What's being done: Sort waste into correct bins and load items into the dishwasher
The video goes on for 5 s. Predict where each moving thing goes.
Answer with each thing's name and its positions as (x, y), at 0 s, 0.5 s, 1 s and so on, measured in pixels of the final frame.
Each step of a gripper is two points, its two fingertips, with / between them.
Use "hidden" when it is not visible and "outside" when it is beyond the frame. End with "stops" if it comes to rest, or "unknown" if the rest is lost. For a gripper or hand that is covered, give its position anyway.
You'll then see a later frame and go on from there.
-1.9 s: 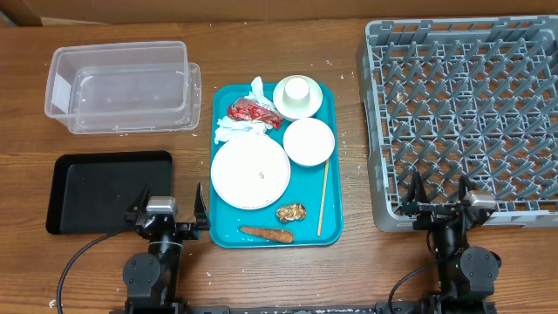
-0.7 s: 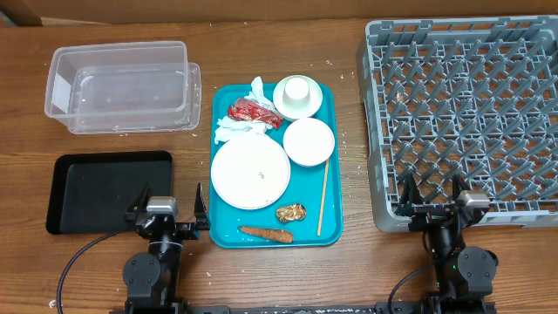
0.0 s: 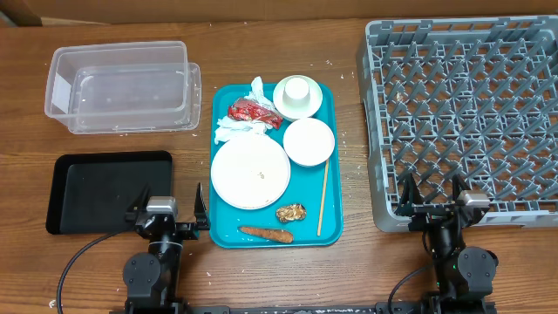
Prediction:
robot's left gripper: (151, 184)/(198, 184) (151, 184)/(198, 184) (151, 184)/(198, 184) (202, 180)/(237, 202) (205, 180)/(241, 204) (229, 166)/(270, 178) (258, 166)/(298, 183) (255, 168)/(293, 186) (264, 163)/(301, 184) (265, 170)/(298, 188) (270, 171)/(299, 190)

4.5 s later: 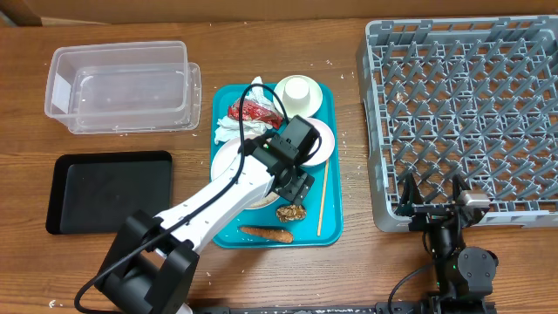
large white plate: (250, 171) (250, 171) (250, 171) (250, 171) (250, 170) (250, 170) (250, 170) (248, 169) (235, 162) (216, 160) (159, 156)
white rice: (248, 173) (248, 173) (248, 173) (248, 173) (248, 173) (248, 173) (248, 173) (247, 170) (233, 164) (216, 162) (159, 160)
robot's left gripper: (265, 170)/(298, 188) (270, 171)/(299, 190) (271, 175)/(293, 190) (272, 182)/(283, 190) (277, 186)/(283, 191) (279, 191)/(283, 193) (279, 193)/(279, 193) (276, 185)/(276, 185) (267, 178)/(267, 178) (255, 172)/(256, 172) (203, 155)/(204, 154)

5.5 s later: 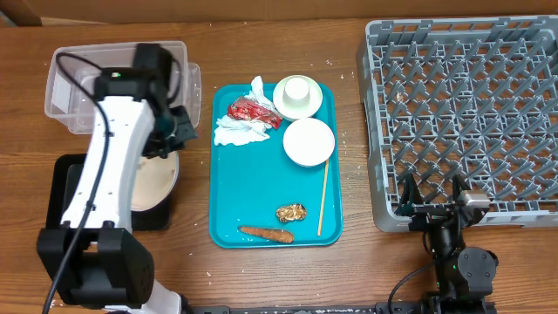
large white plate: (140, 173) (133, 174) (132, 166) (126, 163) (126, 160) (126, 156) (131, 157) (152, 155) (202, 151) (240, 153) (240, 163)
white rice: (141, 179) (130, 185) (126, 189) (125, 197) (126, 197) (127, 196) stops
robot's left gripper: (176, 148)/(176, 148) (158, 146)/(159, 146) (147, 139)/(147, 139) (128, 139)/(128, 139) (121, 132)/(121, 132) (123, 135)/(123, 134) (123, 132)/(123, 132) (139, 139)/(139, 139) (225, 143)/(225, 143) (271, 152)/(271, 152) (274, 166)/(274, 166)

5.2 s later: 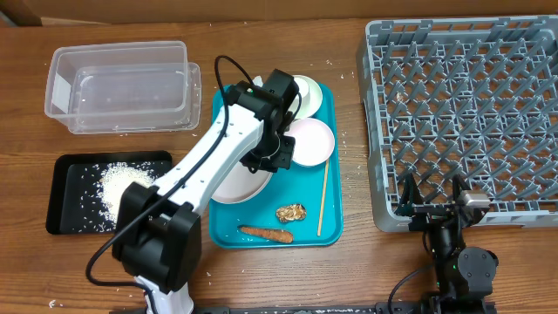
large white plate: (241, 166) (244, 165) (249, 168) stops
brown food scrap: (290, 212) (290, 212) (290, 212) (290, 212) (290, 212) (290, 212) (290, 213) (287, 215) (285, 209) (266, 172) (174, 151)
robot's left gripper: (274, 168)/(274, 168) (275, 168)/(276, 168) (279, 167)/(282, 168) (277, 186)/(282, 187) (284, 197)/(304, 209) (280, 204)/(297, 216) (277, 206)/(292, 220) (284, 211)/(289, 215) (288, 205)/(291, 207) (264, 157)/(267, 158) (159, 144)/(161, 143)

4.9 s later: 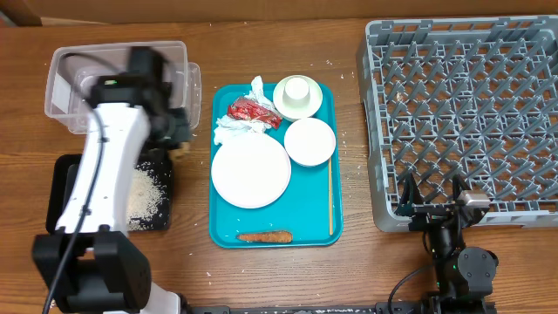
brown food scrap: (177, 149) (157, 163) (137, 176) (132, 178) stops
robot's left gripper: (170, 144)/(173, 144) (127, 166)/(130, 163) (117, 180)/(136, 164) (202, 184)/(221, 177) (253, 217)/(281, 227) (249, 225)/(274, 235) (253, 228)/(276, 239) (256, 224)/(274, 233) (256, 231)/(275, 243) stops

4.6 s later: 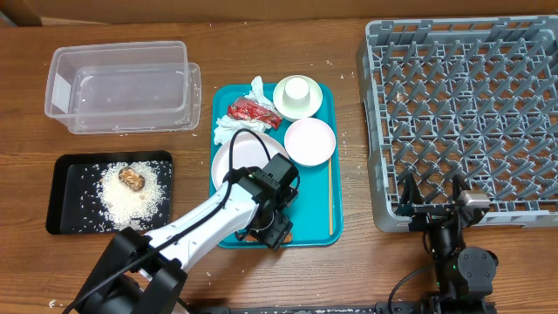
carrot: (265, 236) (262, 233) (260, 229) (260, 226) (242, 196) (205, 162) (125, 167) (112, 186) (116, 189) stops
robot's left gripper: (255, 227)/(278, 241) (254, 228)/(276, 241) (253, 222)/(269, 232) (258, 225)/(263, 229) (273, 186)/(279, 189) (187, 153)/(194, 151) (119, 165)/(125, 160) (105, 188)/(109, 180) (103, 190)/(109, 178) (146, 155)/(155, 147) (214, 119)/(254, 117)

